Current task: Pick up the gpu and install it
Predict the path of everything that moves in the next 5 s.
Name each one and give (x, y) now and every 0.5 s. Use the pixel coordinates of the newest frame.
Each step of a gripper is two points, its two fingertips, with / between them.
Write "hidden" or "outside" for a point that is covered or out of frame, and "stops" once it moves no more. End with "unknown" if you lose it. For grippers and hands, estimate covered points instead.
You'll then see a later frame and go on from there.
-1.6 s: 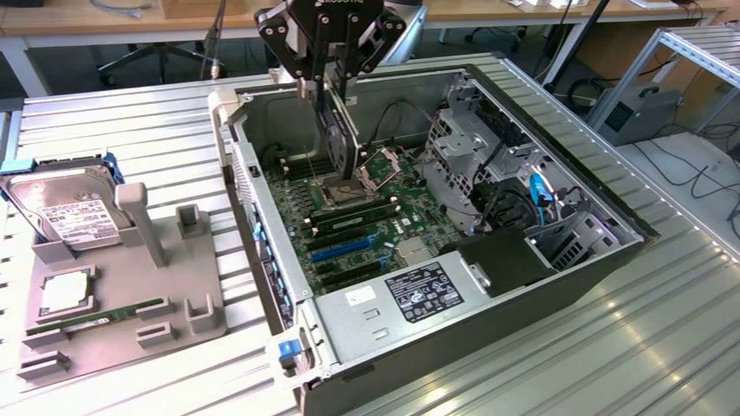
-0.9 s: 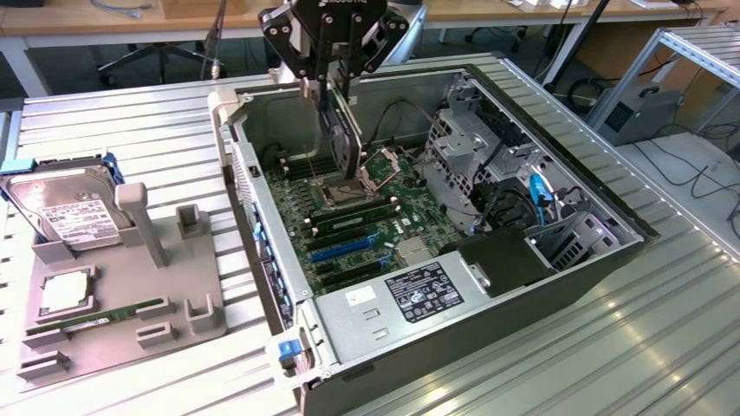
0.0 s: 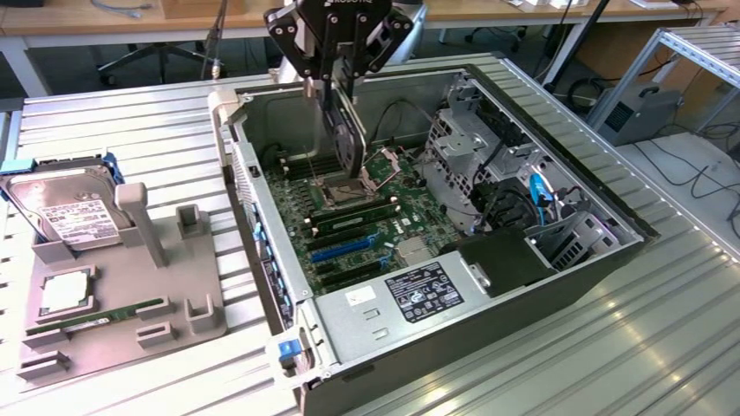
graphics card with black fan: (340, 119) (343, 118) (346, 118) (350, 118) (353, 117) (355, 117) (358, 117) (360, 117) (363, 116) stops
gripper: (342, 103)/(326, 104) (344, 102)/(328, 104) (347, 102)/(331, 104) (350, 102)/(334, 103) (353, 101)/(337, 103) (356, 101)/(340, 103) (359, 101)/(343, 102) (361, 100)/(345, 102) (363, 100)/(348, 102) stops

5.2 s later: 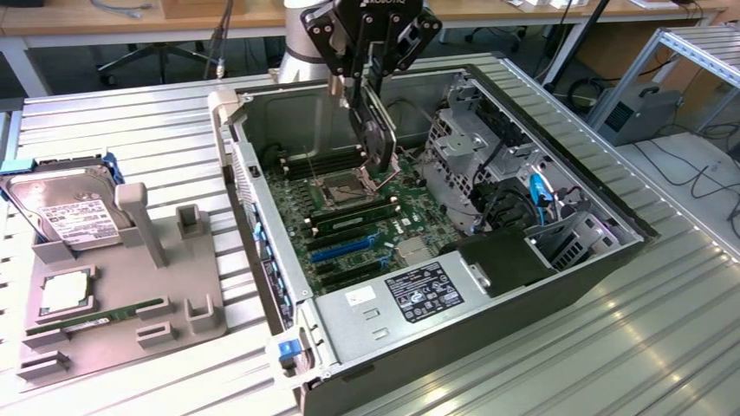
graphics card with black fan: (369, 114) (372, 114) (374, 114) (376, 114) (379, 114) (382, 114) (385, 114) (387, 114) (390, 113) stops
gripper: (369, 100)/(354, 101) (372, 100)/(356, 101) (374, 99)/(359, 101) (376, 99)/(361, 101) (379, 99)/(364, 101) (381, 99)/(366, 100) (384, 99)/(369, 100) (387, 98)/(372, 100) (389, 98)/(374, 100) stops

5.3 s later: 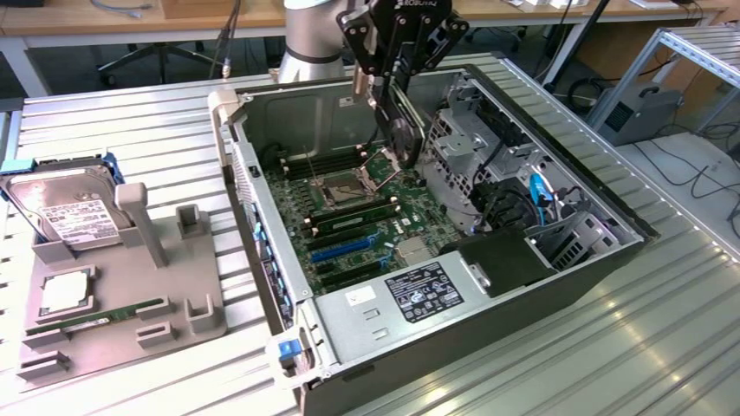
gripper: (395, 98)/(381, 100) (398, 98)/(384, 99) (401, 98)/(387, 100) (401, 100)/(387, 102) (403, 101)/(389, 103) (405, 102)/(391, 104) stops

